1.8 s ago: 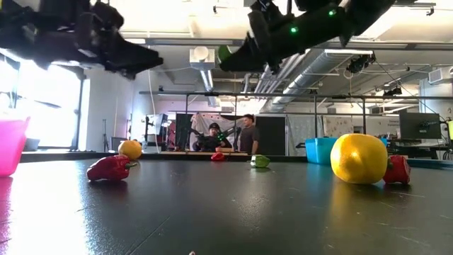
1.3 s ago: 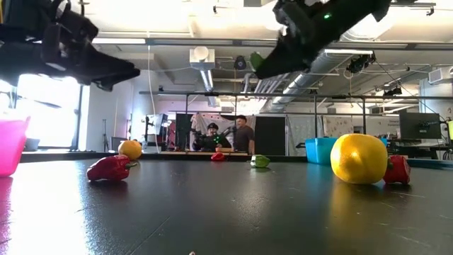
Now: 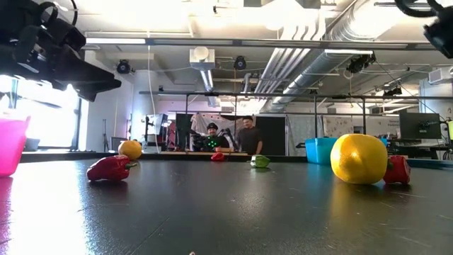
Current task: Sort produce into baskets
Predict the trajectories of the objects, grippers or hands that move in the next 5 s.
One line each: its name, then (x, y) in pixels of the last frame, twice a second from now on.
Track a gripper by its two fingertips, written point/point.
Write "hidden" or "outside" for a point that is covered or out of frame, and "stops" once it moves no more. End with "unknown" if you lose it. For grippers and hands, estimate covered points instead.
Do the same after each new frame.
orange: hidden hidden hidden hidden hidden hidden hidden hidden hidden (343, 152) (327, 142)
right gripper: outside outside outside outside outside (424, 79)/(420, 76) (383, 120)/(380, 117) (353, 146)/(349, 144) (354, 157)/(349, 154) (346, 155)/(341, 152) (325, 136)/(324, 135)

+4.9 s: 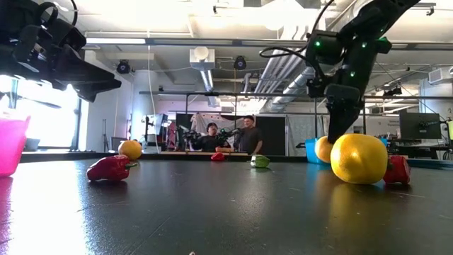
orange: (333, 149) (302, 113) (324, 108) (341, 118) (349, 134) (350, 140) hidden hidden hidden hidden hidden
right gripper: (332, 144)/(329, 142) (299, 104)/(303, 106) (318, 102)/(328, 101) (333, 115)/(346, 111) (340, 132)/(353, 128) (339, 139)/(353, 136) (338, 141)/(351, 140) (341, 140)/(357, 138) (320, 128)/(332, 126) (285, 121)/(290, 120) (267, 130)/(270, 130)

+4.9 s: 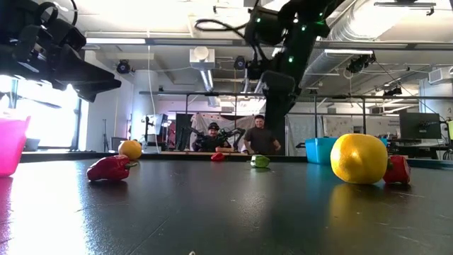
small green pepper: (260, 161) (260, 161) (260, 161) (259, 162) (256, 159) (253, 139) (295, 106) (403, 63) hidden hidden hidden
right gripper: (268, 130)/(270, 130) (267, 130)/(269, 130) (264, 146)/(264, 145) (262, 161)/(260, 159) (260, 165)/(258, 162) (257, 145)/(255, 143) (301, 110)/(297, 108) (394, 72)/(385, 70) outside outside outside

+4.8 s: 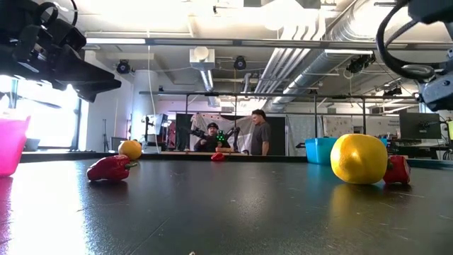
small red pepper: (217, 157) (217, 157) (217, 157) (217, 157) (217, 157) (217, 157) (217, 157) (217, 157) (217, 157) (218, 154) (219, 143)
left gripper: (122, 84)/(115, 76) (122, 84)/(115, 76) (122, 84)/(115, 76) (129, 84)/(124, 77) (139, 83)/(136, 78) (169, 93)/(166, 91) (204, 123)/(201, 121) (221, 148)/(217, 147) (223, 152)/(220, 152) (220, 150)/(218, 150) (222, 140)/(219, 139)
right gripper: outside outside (415, 97)/(411, 92) (363, 105)/(361, 102) (298, 115)/(300, 115) (272, 115)/(275, 117) (272, 116)/(275, 117) stops

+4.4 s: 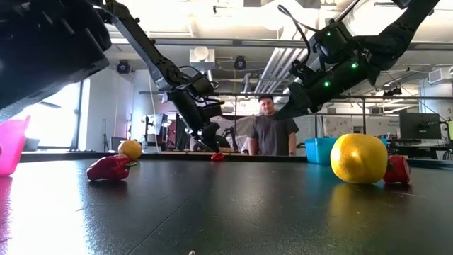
small red pepper: (217, 157) (219, 145) (220, 133) (222, 122) (197, 96) (144, 52) (88, 38) (57, 36) hidden hidden hidden
left gripper: (220, 152)/(217, 152) (222, 142)/(219, 141) (223, 131)/(220, 130) (224, 120)/(222, 119) (200, 95)/(196, 94) (146, 50)/(142, 48) (96, 34)/(83, 32) (67, 30)/(48, 30) outside outside outside

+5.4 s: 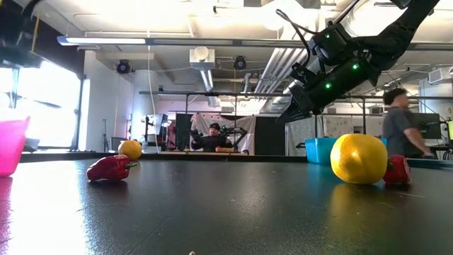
yellow-orange citrus fruit: (359, 159) (359, 159) (359, 159) (359, 159) (359, 159) (363, 159) (338, 131) (335, 113) (338, 106) hidden hidden
left gripper: outside (85, 78)/(62, 84) (102, 84)/(84, 88) (130, 94)/(121, 94) (153, 102)/(150, 99) stops
right gripper: (276, 121)/(279, 123) (275, 120)/(277, 122) (291, 120)/(286, 121) (321, 119)/(301, 120) (360, 126)/(319, 125) (387, 163)/(328, 154) (348, 137)/(319, 132) (336, 118)/(328, 115) (338, 116)/(339, 114) (345, 129)/(345, 127) (352, 142)/(350, 140)

